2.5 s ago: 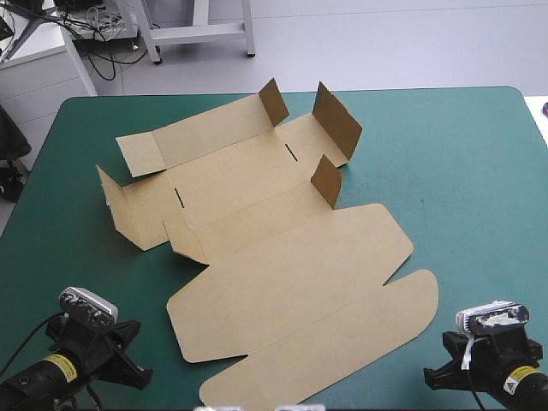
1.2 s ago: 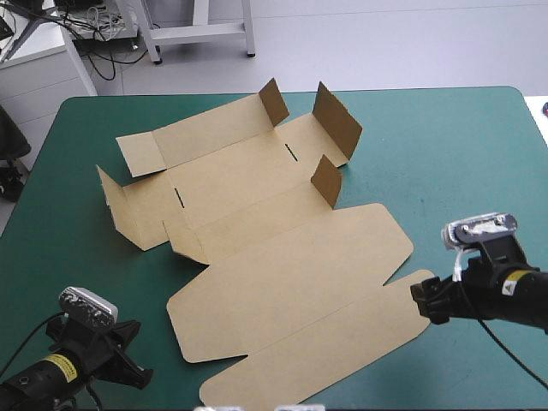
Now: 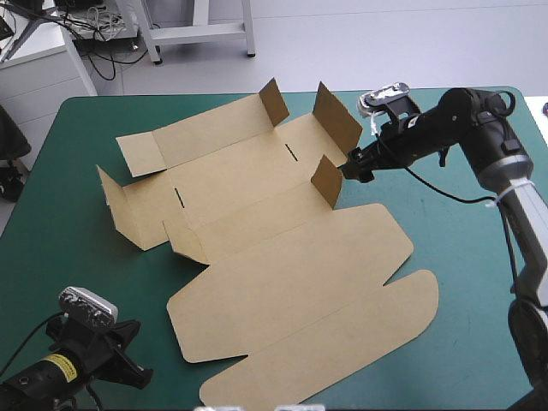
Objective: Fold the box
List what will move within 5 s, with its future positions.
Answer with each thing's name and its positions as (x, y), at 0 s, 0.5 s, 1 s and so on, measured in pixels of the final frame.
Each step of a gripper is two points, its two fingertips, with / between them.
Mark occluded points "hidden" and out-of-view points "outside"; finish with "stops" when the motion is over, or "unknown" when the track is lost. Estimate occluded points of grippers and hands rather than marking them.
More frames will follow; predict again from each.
brown cardboard box: (274, 246) (274, 246) (274, 246) (281, 243) (281, 204) (279, 194) (277, 218) (275, 248) (273, 272) stops
left gripper: (137, 324)/(151, 372) (137, 323)/(151, 371) (137, 323)/(151, 371) (137, 322)/(151, 370) (117, 291)/(130, 352) (93, 275)/(109, 347) (88, 274)/(104, 347) (86, 276)/(103, 347) (85, 277)/(102, 347) (84, 276)/(102, 345) (82, 273)/(103, 336)
right gripper: (342, 172)/(349, 160) (330, 177)/(336, 167) (318, 182)/(324, 174) (319, 171)/(323, 166) (317, 124)/(321, 119) (298, 115)/(301, 110) (283, 135)/(286, 129) (271, 160)/(273, 153) (264, 176)/(268, 163) (289, 147)/(298, 118) (322, 115)/(345, 93)

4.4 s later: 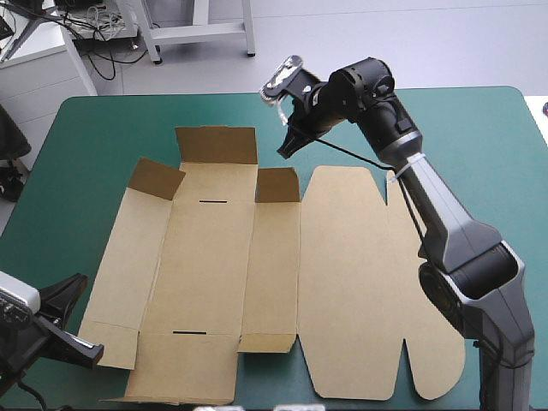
left gripper: (85, 277)/(102, 347) (83, 274)/(103, 337) (87, 243)/(113, 295) (99, 195)/(132, 232) (93, 183)/(115, 209) (84, 178)/(92, 193) (77, 187)/(75, 194) (87, 201)/(80, 208) (108, 243)/(96, 252) (132, 283)/(114, 296) (137, 295)/(124, 304)
right gripper: (283, 152)/(290, 122) (316, 120)/(338, 97) (355, 166)/(377, 140) (404, 249)/(425, 222) (423, 283)/(446, 251) (436, 309)/(461, 271) (444, 323)/(470, 282) stops

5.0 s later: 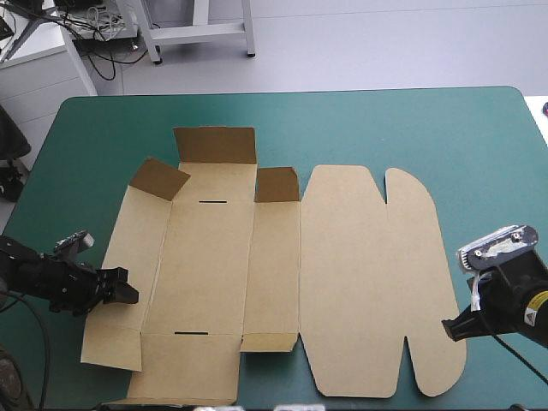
brown cardboard box: (276, 271) (278, 271) (281, 271) (284, 270) (284, 256) (284, 238) (329, 237) (334, 261) (319, 276) (309, 284) (308, 286)
left gripper: (137, 295)/(125, 304) (140, 293)/(130, 301) (141, 295)/(132, 301) (141, 297)/(135, 301) (147, 270)/(141, 272) (154, 234)/(148, 234) (198, 181)/(191, 176) (222, 160)/(217, 153) (242, 169)/(240, 159) (251, 180)/(251, 169) (248, 186)/(248, 177)
right gripper: (444, 324)/(470, 283) (444, 324)/(470, 283) (444, 324)/(470, 283) (444, 324)/(470, 283) (449, 317)/(477, 273) (457, 308)/(485, 262) (469, 300)/(495, 247) (469, 300)/(496, 247) (469, 298)/(496, 246) (474, 283)/(496, 235) (484, 252)/(497, 212)

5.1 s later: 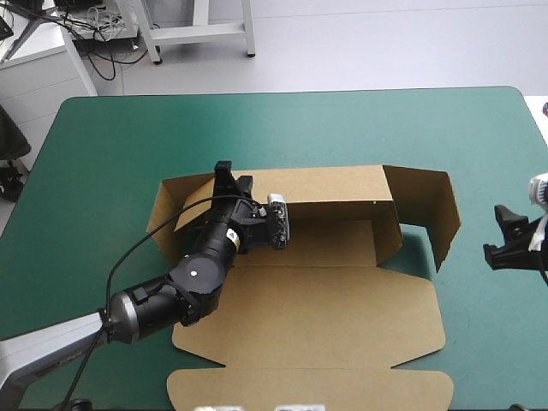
right gripper: (485, 247)/(497, 208) (445, 185)/(457, 155) (405, 124)/(419, 103) (420, 116)/(430, 100) (403, 128)/(409, 116) (399, 149)/(404, 136) (402, 179)/(406, 166) (402, 213)/(407, 202) (391, 235)/(399, 225) (376, 238)/(385, 227) (369, 236)/(379, 220)

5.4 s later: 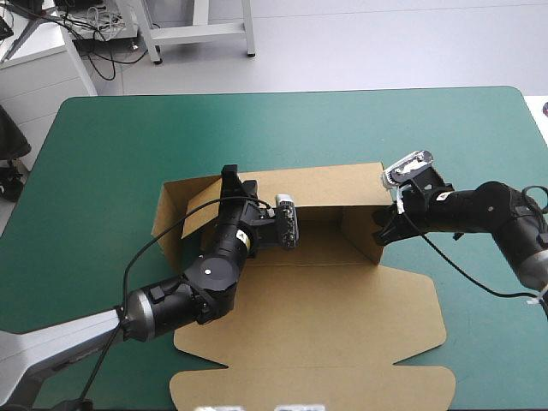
brown cardboard box: (301, 289) (336, 283) (351, 279) (352, 277) (353, 277) (353, 277) (352, 278) (350, 276) (344, 276) (337, 269) (335, 265)
left gripper: (253, 191)/(252, 182) (275, 201)/(270, 177) (290, 221)/(283, 180) (300, 247)/(291, 188) (246, 173)/(254, 185) (187, 163)/(206, 210) (137, 211)/(160, 256) (111, 233)/(136, 279) (114, 226)/(140, 274) stops
right gripper: (365, 234)/(374, 214) (386, 218)/(399, 202) (397, 209)/(410, 197) (401, 206)/(414, 196) (402, 205)/(414, 196) (402, 205)/(415, 196) (402, 204)/(415, 195) (399, 192)/(412, 184) (383, 174)/(395, 167) (368, 164)/(380, 157) (369, 163)/(376, 152)

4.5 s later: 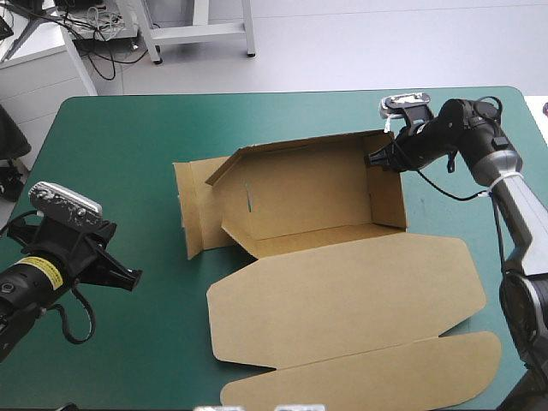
brown cardboard box: (337, 270) (335, 266) (335, 261) (333, 259) (333, 259) (334, 259) (338, 265) (374, 260) (391, 244) (393, 238) (392, 237)
left gripper: (115, 225)/(140, 272) (113, 224)/(139, 271) (110, 223)/(137, 270) (110, 223)/(137, 270) (118, 228)/(144, 274) (124, 229)/(150, 275) (124, 227)/(150, 273) (102, 216)/(137, 252) (75, 218)/(122, 240) (102, 214)/(142, 236) (132, 210)/(164, 234)
right gripper: (368, 164)/(380, 158) (369, 164)/(376, 153) (374, 161)/(379, 147) (369, 160)/(375, 146) (362, 161)/(372, 151) (358, 161)/(372, 157) (363, 162)/(374, 159) (410, 148)/(419, 145) (451, 133)/(461, 129) (461, 129)/(470, 125) (461, 129)/(470, 125)

